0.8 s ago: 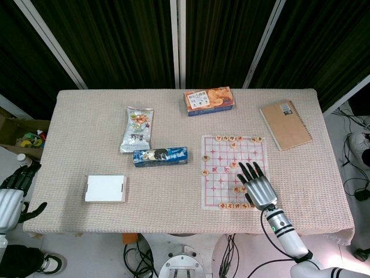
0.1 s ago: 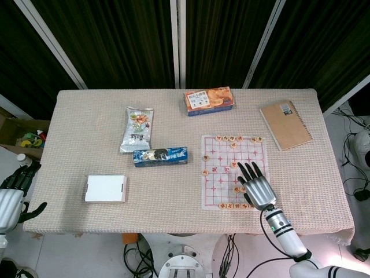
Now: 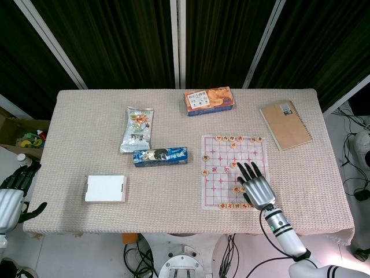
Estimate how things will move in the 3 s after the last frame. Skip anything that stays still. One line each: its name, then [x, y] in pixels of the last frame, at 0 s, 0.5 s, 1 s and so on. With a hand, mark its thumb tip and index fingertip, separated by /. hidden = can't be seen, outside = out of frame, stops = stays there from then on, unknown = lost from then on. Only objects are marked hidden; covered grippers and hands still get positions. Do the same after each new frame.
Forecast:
round wooden Chinese chess piece: [243, 189] [243, 189] [245, 189] [256, 189] [261, 189] stops
right robot hand: [244, 194]/[238, 178] [244, 194]/[239, 182] [245, 192]/[242, 183] [256, 193]/[254, 183] [261, 193]/[260, 184] [261, 193]/[259, 184] [263, 193]/[259, 179]

